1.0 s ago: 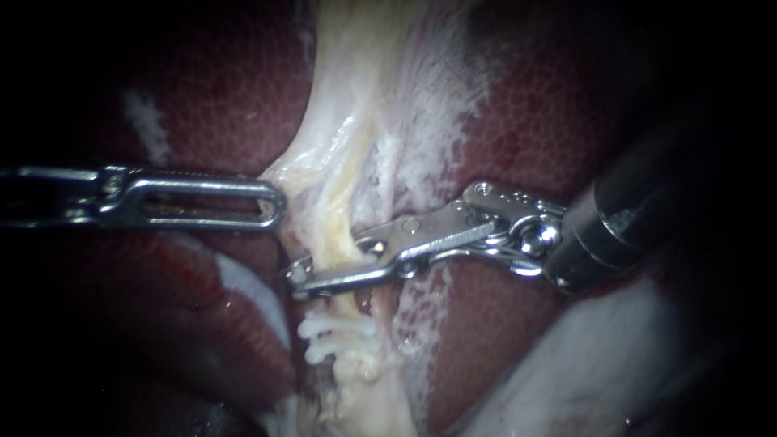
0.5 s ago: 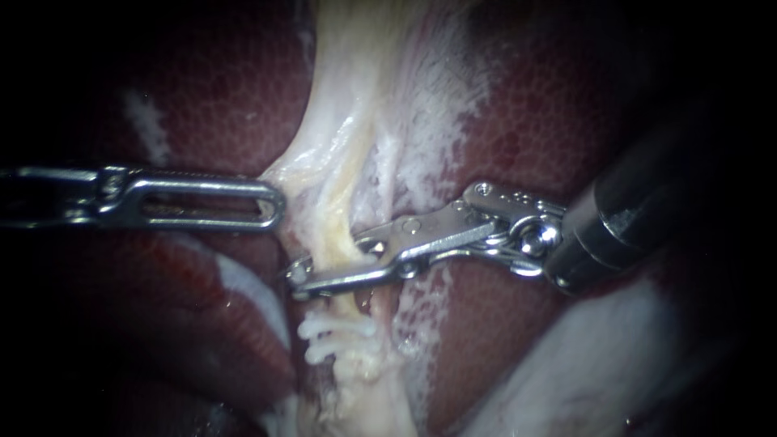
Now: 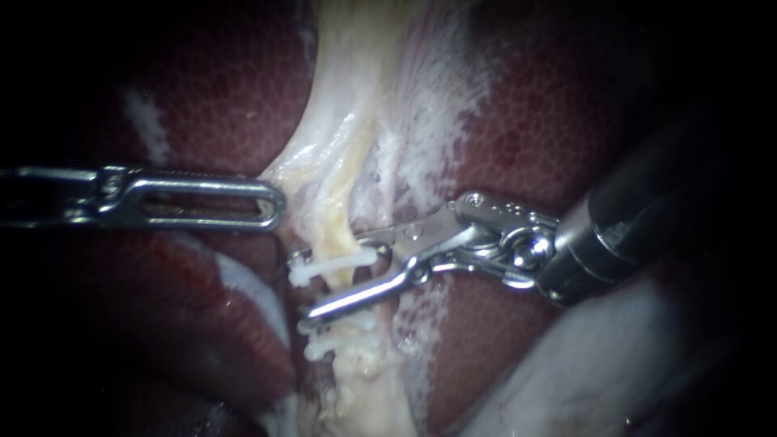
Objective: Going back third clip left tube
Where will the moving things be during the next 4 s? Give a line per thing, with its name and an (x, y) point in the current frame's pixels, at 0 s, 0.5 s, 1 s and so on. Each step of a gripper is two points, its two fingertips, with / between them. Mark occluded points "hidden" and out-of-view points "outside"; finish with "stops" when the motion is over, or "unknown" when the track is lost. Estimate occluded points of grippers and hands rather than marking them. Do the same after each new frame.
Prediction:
white surgical clip: (333, 265) (323, 263) (328, 257) (332, 255) (332, 259) (333, 260) (335, 260) (342, 260) (358, 259)
pale gallbladder neck and duct: (340, 194) (338, 194) (338, 193) (338, 192) (338, 194) (339, 194) (340, 194) (346, 195) (358, 197)
left gripper: (282, 198)/(280, 216) (280, 199)/(279, 217) (282, 199)/(281, 217) (283, 200)/(281, 218) (282, 201)/(281, 219) (282, 202)/(281, 220) (284, 201)/(282, 219) (292, 201)/(291, 219) (316, 203)/(314, 220)
right gripper: (290, 260)/(305, 318) (280, 255)/(297, 329) (284, 247)/(308, 322) (306, 235)/(334, 312) (355, 218)/(382, 296) (418, 194)/(441, 276) (466, 186)/(487, 271) (471, 191)/(492, 277) (472, 193)/(493, 280)

